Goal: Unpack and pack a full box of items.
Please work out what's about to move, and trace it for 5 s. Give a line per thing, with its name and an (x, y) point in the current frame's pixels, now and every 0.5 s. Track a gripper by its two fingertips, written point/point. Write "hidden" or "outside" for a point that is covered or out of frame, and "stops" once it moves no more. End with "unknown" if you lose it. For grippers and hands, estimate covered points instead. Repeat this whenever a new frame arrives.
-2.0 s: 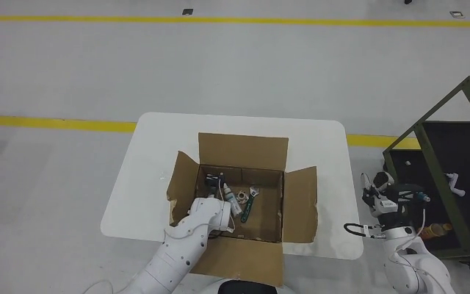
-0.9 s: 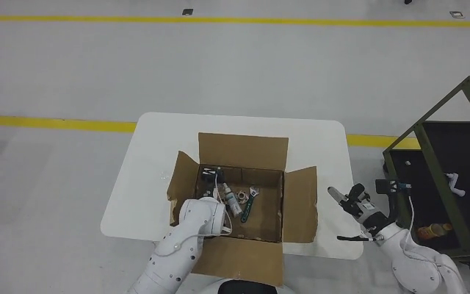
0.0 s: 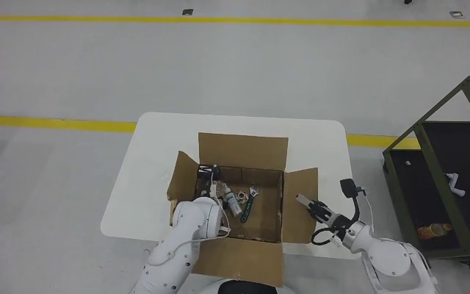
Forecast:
open cardboard box: (241, 205) (239, 204) (248, 190) (255, 187) (260, 185) (262, 184) stops
clear plastic bottle: (218, 201) (220, 197) (220, 187) (215, 179) (212, 176) (199, 180) (177, 187) (161, 195) (166, 201) (171, 207) (172, 213)
green-handled adjustable wrench: (249, 204) (248, 204) (255, 193) (261, 191) (265, 189) stops
round metal flange: (242, 197) (241, 197) (248, 186) (254, 184) (257, 182) stops
robot's left gripper: (204, 198)/(226, 201) (207, 196)/(229, 199) (206, 188)/(229, 192) (196, 179)/(220, 181) (200, 178)/(224, 181) (186, 176)/(211, 180) (156, 175)/(182, 177) (142, 204)/(167, 206) (148, 216)/(171, 217) (151, 213)/(174, 216) (166, 205)/(187, 211)
robot's right gripper: (296, 197)/(306, 205) (298, 199)/(298, 200) (306, 190)/(306, 190) (317, 184)/(317, 184) (317, 179)/(318, 179) (321, 176)/(321, 177) (319, 171)/(330, 185) (356, 167)/(365, 181) (354, 175)/(364, 188) (356, 182)/(366, 195) (359, 183)/(368, 196)

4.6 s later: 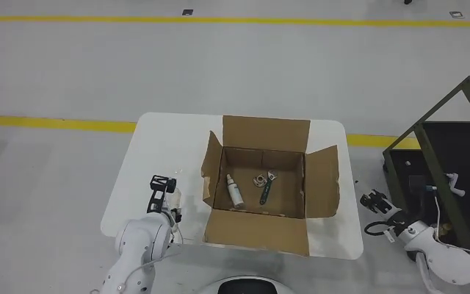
open cardboard box: (264, 183) (264, 183) (264, 183) (264, 183) (264, 183) (264, 183) (264, 183) (260, 185) (255, 186) (254, 184) (255, 181)
clear plastic bottle: (172, 209) (173, 214) (173, 219) (173, 222) (167, 220) (163, 219) (160, 217) stops
robot's left gripper: (158, 208)/(180, 211) (166, 207)/(187, 213) (163, 214)/(183, 220) (162, 216)/(185, 223) (152, 209)/(189, 220) (137, 191)/(181, 198) (133, 166)/(181, 167) (134, 159)/(182, 159) (136, 158)/(184, 159) (177, 154)/(221, 160) (179, 154)/(223, 160)
robot's right gripper: (356, 183)/(366, 196) (359, 184)/(368, 197) (357, 185)/(367, 197) (356, 185)/(366, 198) (352, 184)/(362, 197) (340, 177)/(347, 194) (316, 183)/(325, 197) (314, 195)/(315, 195) (308, 203)/(308, 204) (308, 196)/(308, 196) (309, 184)/(317, 192)

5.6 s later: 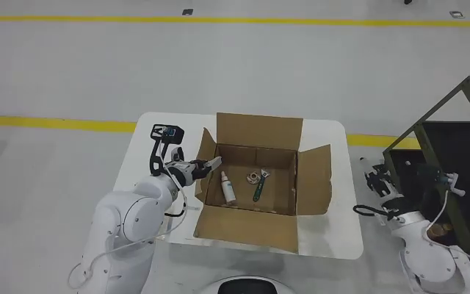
open cardboard box: (256, 181) (255, 181) (254, 181) (253, 181) (252, 180) (251, 180) (250, 180) (249, 180) stops
clear plastic bottle: (159, 217) (158, 217) (157, 218) (156, 218) (155, 218) (154, 219) (153, 219) (152, 220) (151, 220) stops
round metal flange: (253, 178) (253, 177) (252, 177) (251, 177) (250, 176) (249, 176) (248, 176) (247, 175) stops
robot's left gripper: (179, 154)/(223, 160) (179, 154)/(223, 160) (179, 154)/(223, 160) (179, 154)/(223, 160) (179, 154)/(223, 160) (179, 154)/(223, 160) (190, 154)/(233, 162) (218, 172)/(257, 181) (207, 174)/(245, 180) stops
robot's right gripper: (359, 160)/(373, 169) (368, 159)/(368, 159) stops

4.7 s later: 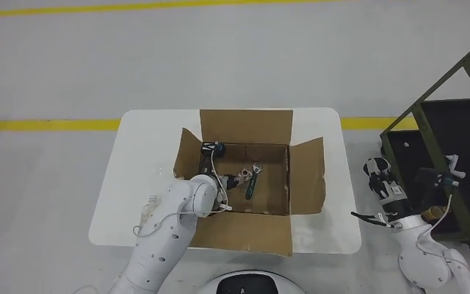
white spray bottle: hidden hidden hidden hidden hidden (211, 186) (211, 186) (215, 186) hidden hidden (223, 186)
robot's left gripper: (207, 174)/(245, 180) (207, 174)/(245, 180) (203, 172)/(241, 177) (204, 172)/(242, 177) (207, 183)/(246, 188) (208, 189)/(246, 191) (206, 188)/(243, 190) (213, 188)/(250, 188) (204, 184)/(241, 183) (210, 184)/(234, 184) (212, 184)/(233, 184)

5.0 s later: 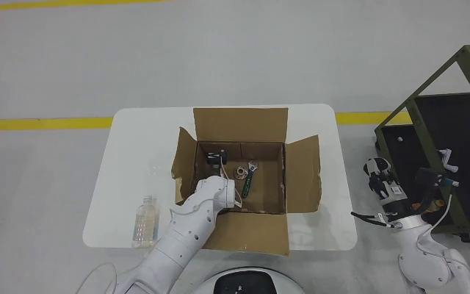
open cardboard box: (242, 179) (242, 179) (242, 179) (242, 179) (242, 179) (242, 179) (242, 179) (244, 176) (248, 173) (253, 172) (261, 174)
white spray bottle: (223, 186) (225, 181) (225, 175) (223, 167) (220, 159) (218, 160) (216, 160) (213, 159) (202, 150) (185, 139) (165, 136)
green-handled adjustable wrench: (249, 179) (249, 179) (249, 179) (249, 179) (249, 179) (249, 179) (249, 179) (250, 181) (254, 181) (259, 178) (262, 176)
round metal flange: (240, 173) (240, 173) (240, 173) (240, 173) (240, 173) (240, 173) (240, 173) (242, 173) (246, 173) (250, 171) (253, 170)
robot's left gripper: (213, 184)/(232, 184) (218, 181)/(229, 182) (221, 175)/(233, 175) (219, 165)/(232, 166) (214, 157)/(227, 158) (211, 157)/(224, 157) (211, 158)/(224, 159) (210, 157)/(223, 158) (200, 148)/(214, 149) (179, 136)/(194, 136) (159, 133)/(174, 132)
robot's right gripper: (366, 159)/(369, 159) (366, 159)/(369, 159) (349, 167)/(374, 168) (337, 171)/(341, 180) (316, 176)/(316, 180) (315, 175)/(315, 182) (308, 182)/(311, 188) (313, 184)/(313, 185) (318, 181)/(318, 181) (325, 173)/(325, 173) (337, 162)/(349, 171)

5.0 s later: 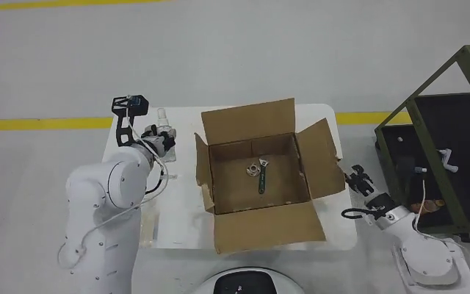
white spray bottle: (165, 136) (131, 162) (140, 180) (150, 191) (166, 205) (173, 216) (172, 219) (171, 220) stops
robot's left gripper: (159, 133)/(174, 132) (124, 162)/(140, 159) (135, 188)/(150, 186) (139, 188)/(154, 187) (162, 208)/(175, 211) (167, 215)/(179, 218) (165, 214)/(177, 217) (163, 219)/(175, 221) (155, 217)/(185, 222) (148, 215)/(188, 220) (133, 191)/(179, 196)
robot's right gripper: (337, 162)/(349, 171) (360, 152)/(378, 160) (363, 152)/(382, 158) (360, 154)/(381, 156) (369, 152)/(369, 152) (363, 156)/(364, 156) (364, 156)/(366, 156) (361, 157)/(366, 157) (358, 159)/(365, 159) (358, 163)/(362, 162) (358, 165)/(359, 165)

